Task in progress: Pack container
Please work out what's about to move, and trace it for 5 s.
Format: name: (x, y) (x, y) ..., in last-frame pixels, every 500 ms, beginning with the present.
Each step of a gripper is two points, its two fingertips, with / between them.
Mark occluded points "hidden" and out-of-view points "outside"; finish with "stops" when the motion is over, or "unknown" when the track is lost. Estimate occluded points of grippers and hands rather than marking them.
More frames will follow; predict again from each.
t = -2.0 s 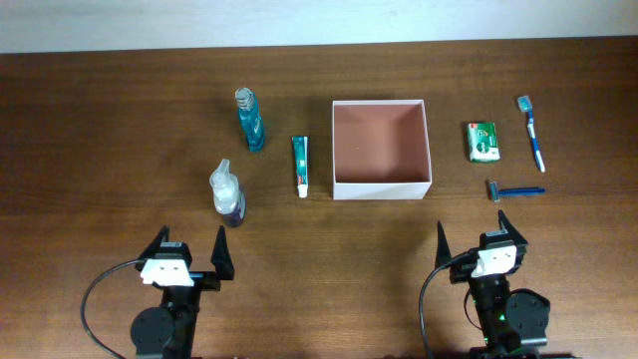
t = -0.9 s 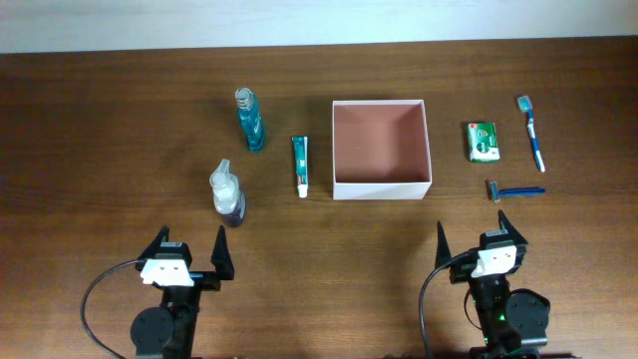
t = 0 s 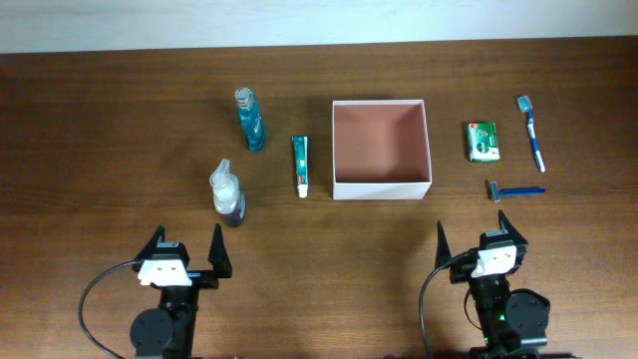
robot's left gripper: (163, 228)/(215, 225) (160, 225)/(213, 222) (159, 223)/(212, 221) (163, 209)/(221, 218) (173, 139)/(235, 170) (187, 110)/(240, 134) (219, 89)/(271, 113) (200, 89)/(255, 94) (215, 87)/(265, 91) (224, 98)/(271, 102) (226, 105)/(272, 109)

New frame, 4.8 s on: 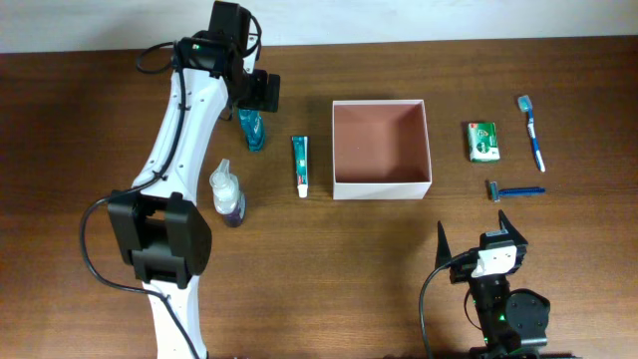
robot's left gripper: (225, 96)/(271, 100) (228, 114)/(273, 119) (229, 114)/(273, 119) (229, 114)/(273, 119) (229, 114)/(273, 119) (229, 114)/(273, 119) (228, 115)/(273, 120) (230, 107)/(274, 111) (232, 106)/(272, 109) (237, 106)/(264, 109) (237, 111)/(258, 113)

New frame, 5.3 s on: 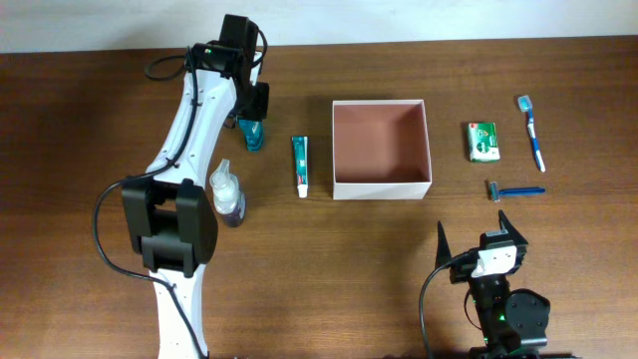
blue mouthwash bottle: (250, 121) (248, 109) (281, 78) (345, 86) (365, 108) (359, 124) (353, 123) (351, 125) (348, 128) stops
robot's left gripper: (239, 111)/(255, 113) (238, 100)/(255, 102) (258, 55)/(278, 59) (347, 75)/(367, 84) (355, 98)/(373, 105) (346, 108)/(364, 113) (343, 115)/(361, 119) (340, 111)/(358, 115) (339, 119)/(356, 122) stops

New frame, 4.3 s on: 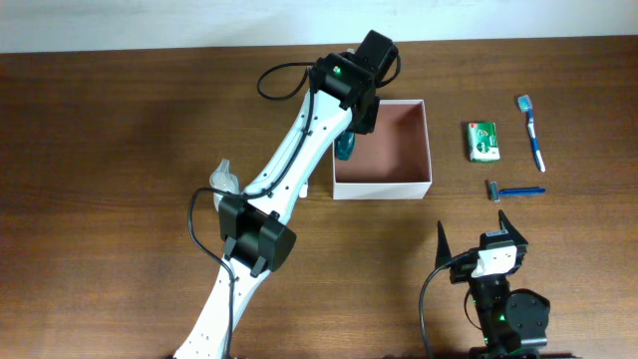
robot's left gripper: (340, 119)/(357, 122) (339, 119)/(357, 121) (339, 119)/(357, 121) (339, 122)/(356, 125) (337, 124)/(357, 127) (332, 123)/(363, 127) (329, 86)/(370, 91) (238, 63)/(295, 66) (165, 82)/(231, 82) (177, 156)/(234, 157) (196, 176)/(247, 177)

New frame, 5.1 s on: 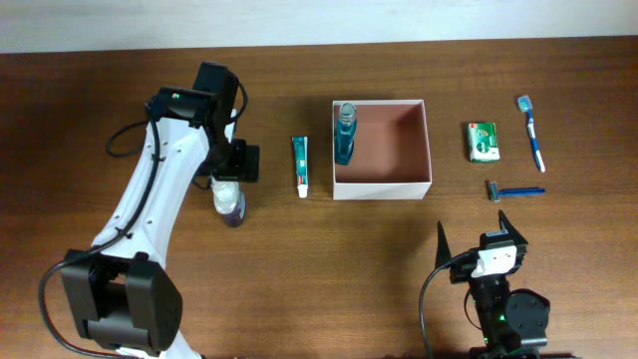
clear pump bottle with purple liquid: (227, 194) (227, 195) (226, 195) (226, 195) (226, 195) (223, 202) (224, 184) (236, 122) (321, 119) (376, 113) (389, 107)
robot's left gripper: (196, 177)/(247, 178) (195, 184)/(241, 184) (207, 182)/(231, 182) (212, 183)/(236, 182) (212, 184)/(231, 184) (213, 186)/(228, 185) (214, 170)/(228, 170) (221, 97)/(237, 96) (318, 59)/(334, 63) (382, 56)/(399, 63) (405, 63)/(423, 70)

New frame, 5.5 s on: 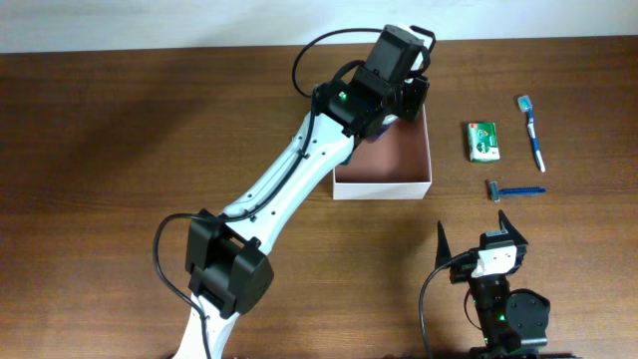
clear pump bottle with purple liquid: (389, 114) (387, 118) (382, 125) (376, 124) (372, 125) stops
robot's left gripper: (403, 79)/(419, 86) (402, 83)/(418, 90) (397, 98)/(413, 103) (382, 95)/(398, 99) (378, 96)/(395, 100) (374, 97)/(393, 102) (365, 90)/(390, 95) (344, 47)/(377, 54) (253, 33)/(305, 36) (166, 102)/(219, 95) (184, 121)/(235, 111)

